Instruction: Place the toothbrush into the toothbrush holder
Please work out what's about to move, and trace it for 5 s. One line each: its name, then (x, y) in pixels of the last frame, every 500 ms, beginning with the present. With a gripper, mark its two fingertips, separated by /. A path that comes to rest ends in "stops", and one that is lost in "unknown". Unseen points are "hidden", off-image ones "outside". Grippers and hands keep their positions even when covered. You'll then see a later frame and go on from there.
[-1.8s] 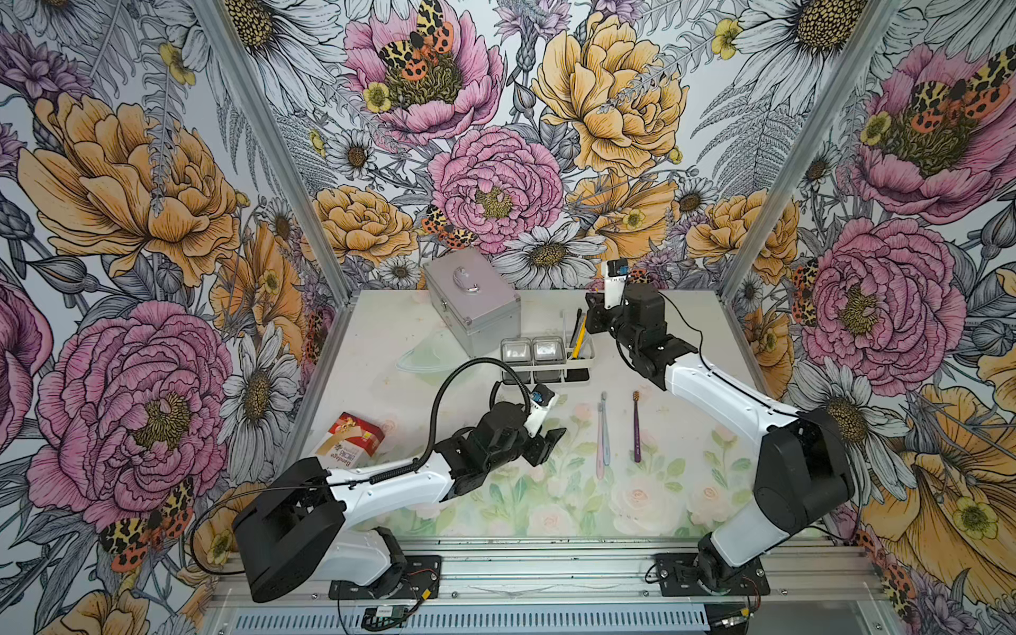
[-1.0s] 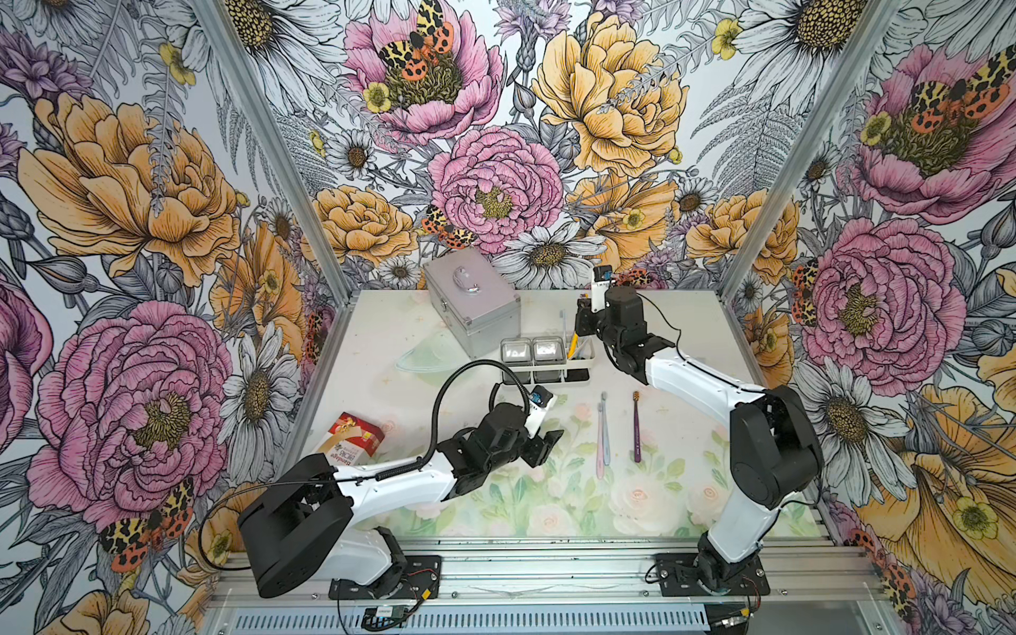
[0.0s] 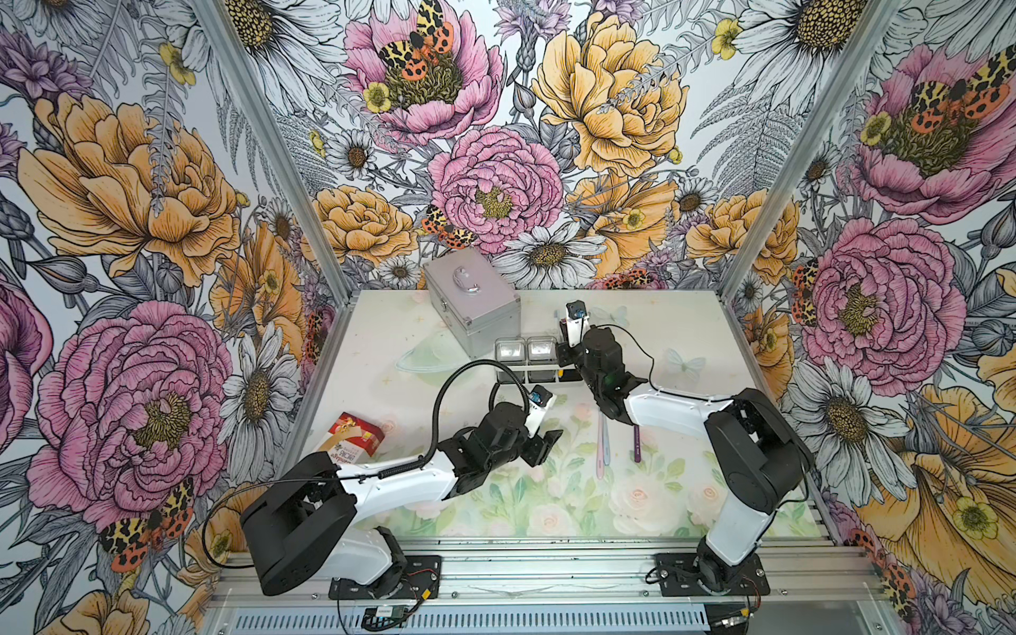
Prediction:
robot's left gripper: (541, 416)/(561, 433) (541, 416)/(561, 433) (540, 415)/(560, 432) (540, 415)/(561, 433) (540, 416)/(561, 433) (540, 416)/(561, 433) (543, 418)/(564, 436) (577, 404)/(600, 422) (575, 433)/(598, 449) (572, 437)/(595, 450) (581, 438)/(605, 451)
robot's right gripper: (562, 323)/(564, 322) (557, 321)/(559, 321) (558, 324)/(560, 323) (562, 331)/(564, 331) (561, 335)/(571, 333) (559, 337)/(581, 332) (572, 326)/(601, 323) (639, 316)/(671, 322) (686, 353)/(719, 363) (684, 369)/(717, 378) (675, 373)/(708, 381)

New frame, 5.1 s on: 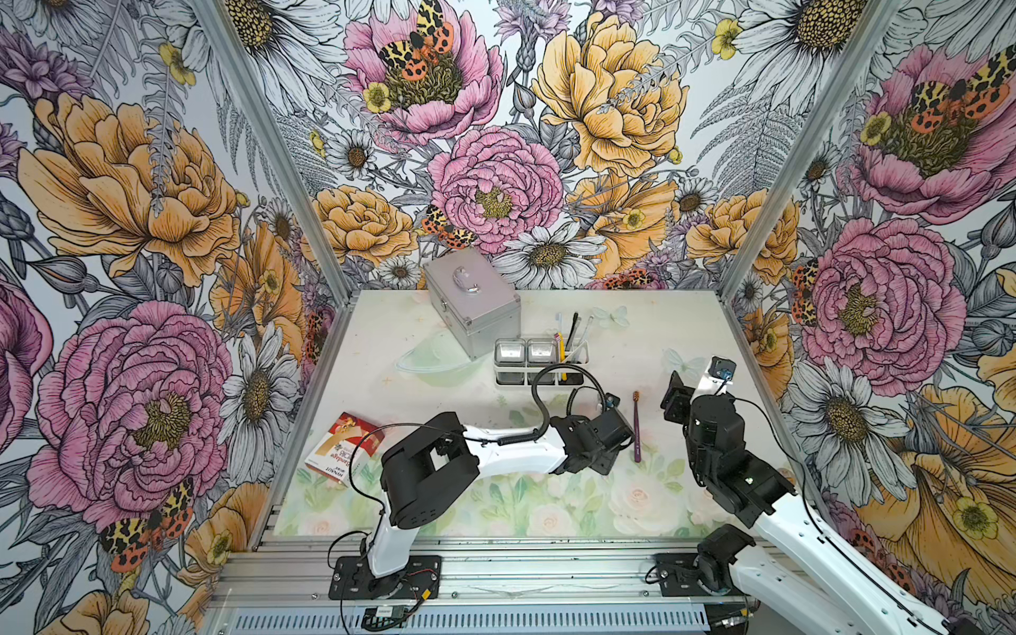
robot's left gripper: (585, 439)/(609, 452) (590, 449)/(605, 457) (590, 447)/(595, 450) (578, 438)/(581, 440) (569, 439)/(572, 441) (570, 427)/(573, 429) (568, 412)/(571, 414) (569, 413)/(572, 415) (569, 410)/(572, 412) (579, 408)/(582, 410) (584, 410)/(585, 410)
robot's right gripper: (674, 374)/(707, 382) (669, 376)/(702, 383) (666, 378)/(701, 385) (649, 382)/(681, 385) (630, 393)/(656, 394) (624, 398)/(645, 399) (601, 386)/(617, 387) (588, 378)/(599, 380) (585, 374)/(596, 376) (583, 371)/(594, 373) (585, 366)/(586, 367)

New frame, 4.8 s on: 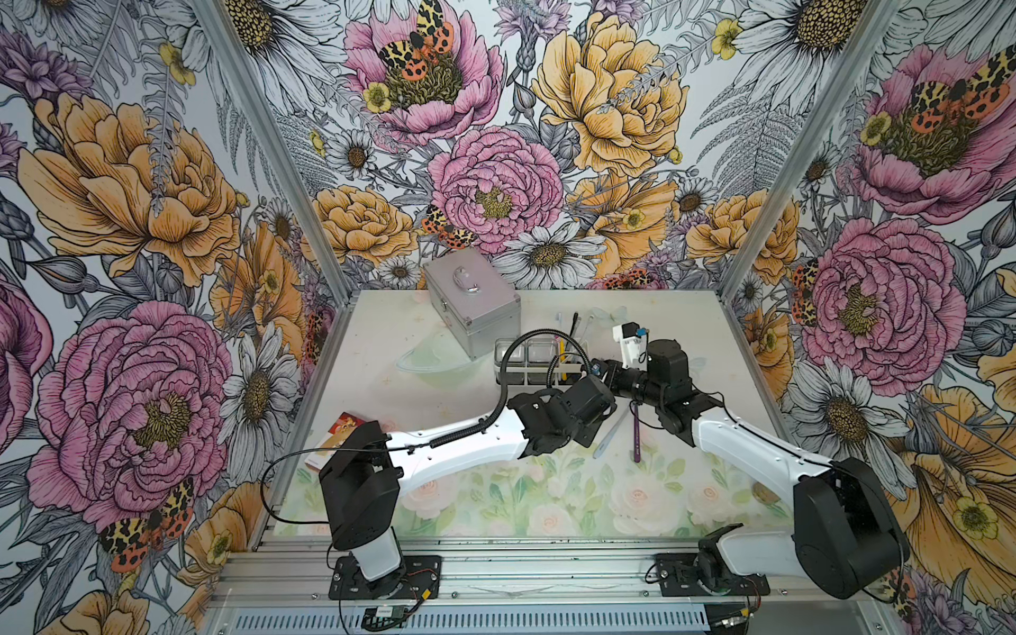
pink toothbrush: hidden hidden (602, 384) (597, 360) (588, 344) (586, 338) (584, 339) (582, 345) stops
robot's left gripper: (583, 410)/(586, 411) (583, 409)/(584, 409) (544, 413)/(564, 426) stops
robot's right gripper: (584, 367)/(584, 367) (587, 365)/(588, 366) (600, 352)/(602, 352) (603, 313)/(605, 312) (596, 303)/(597, 302) (592, 297)/(594, 297) (589, 299)/(591, 299) (583, 317)/(585, 317) (584, 320)/(586, 320) stops

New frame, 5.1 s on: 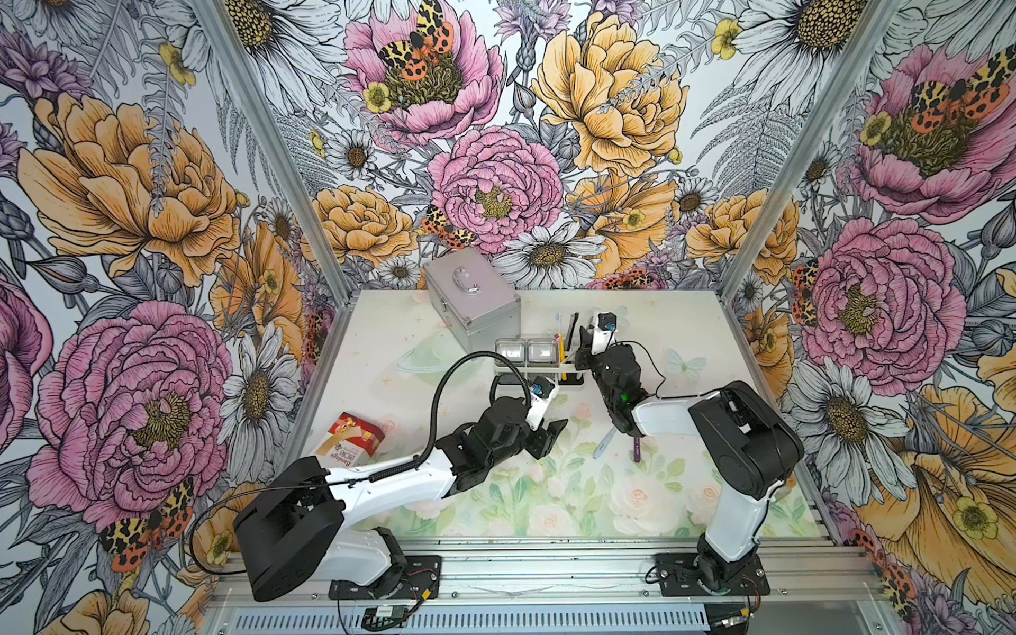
robot's left gripper: (546, 406)/(566, 422) (546, 406)/(566, 422) (546, 410)/(566, 426) (554, 410)/(574, 426) (584, 415)/(604, 433) (592, 432)/(612, 449) (586, 441)/(606, 456) (589, 432)/(603, 442) (595, 430)/(606, 436) stops
robot's right gripper: (582, 328)/(591, 327) (578, 328)/(597, 327) (582, 318)/(605, 316) (594, 312)/(619, 310) (635, 333)/(662, 336) (657, 361)/(684, 366) (657, 374)/(684, 379) (663, 376)/(689, 384) (664, 379)/(690, 387) (660, 383)/(685, 391) (653, 388)/(677, 396)

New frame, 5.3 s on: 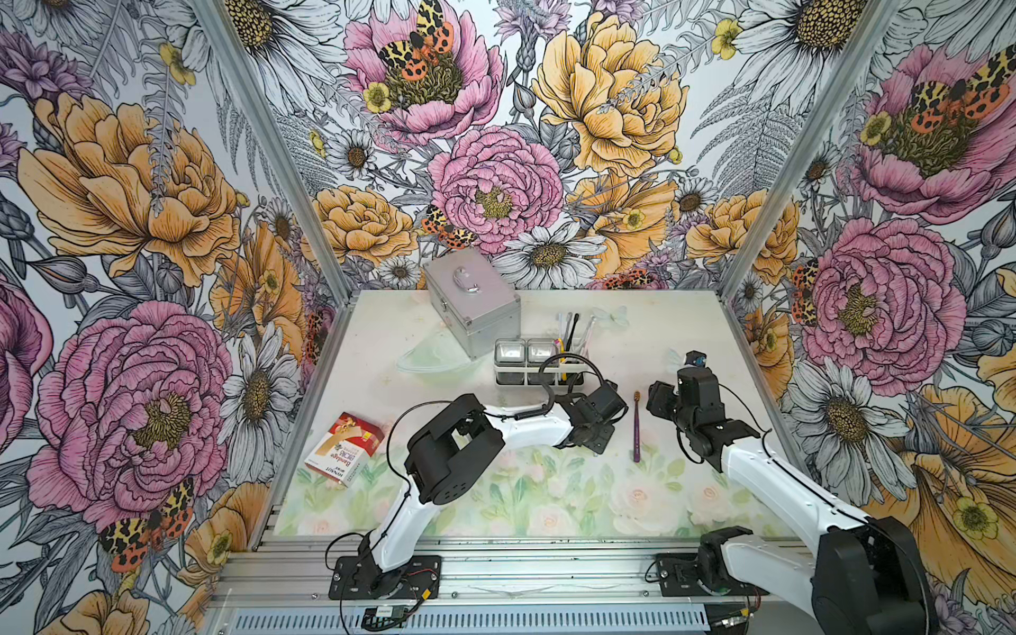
purple toothbrush: (637, 427) (637, 427) (637, 427) (637, 427) (640, 429) (640, 429) (640, 429) (640, 429) (632, 430) (618, 427) (613, 422)
robot's left gripper: (595, 433)/(595, 433) (590, 431)/(598, 436) (599, 428)/(612, 435) (599, 435)/(610, 440) (602, 439)/(602, 439) (589, 434)/(604, 442) (585, 421)/(604, 430) (564, 418)/(583, 426) (549, 414)/(567, 421) stops
robot's right gripper: (651, 388)/(675, 395) (652, 388)/(676, 396) (655, 389)/(679, 397) (662, 389)/(686, 398) (666, 389)/(689, 399) (656, 398)/(678, 408) (632, 407)/(648, 412) (629, 412)/(642, 414) (628, 423)/(635, 424) (616, 425)/(619, 425) (611, 418)/(615, 419)

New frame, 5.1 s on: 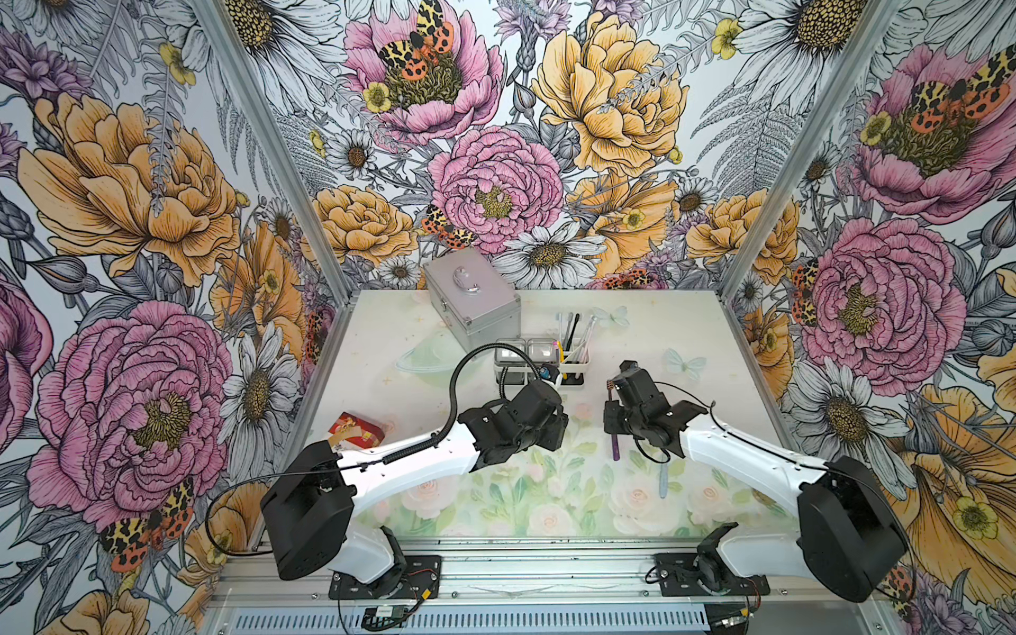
purple toothbrush: (613, 421) (614, 419) (613, 422) (614, 421) (615, 424) (612, 417) (584, 377) (584, 348) hidden (579, 355) (579, 356)
robot's left gripper: (544, 413)/(567, 422) (563, 402)/(585, 410) (575, 398)/(597, 407) (592, 390)/(613, 399) (610, 391)/(617, 393) (620, 388)/(622, 388) (588, 346)/(590, 347) (599, 319)/(601, 320) (599, 318)/(601, 319) (589, 316)/(592, 318) (582, 311)/(598, 321)
robot's right gripper: (610, 414)/(613, 414) (610, 411)/(613, 411) (609, 416)/(612, 416) (609, 415)/(612, 414) (610, 417)/(612, 417) (613, 417)/(617, 416) (621, 409)/(639, 407) (630, 413)/(651, 412) (630, 423)/(651, 423) stops

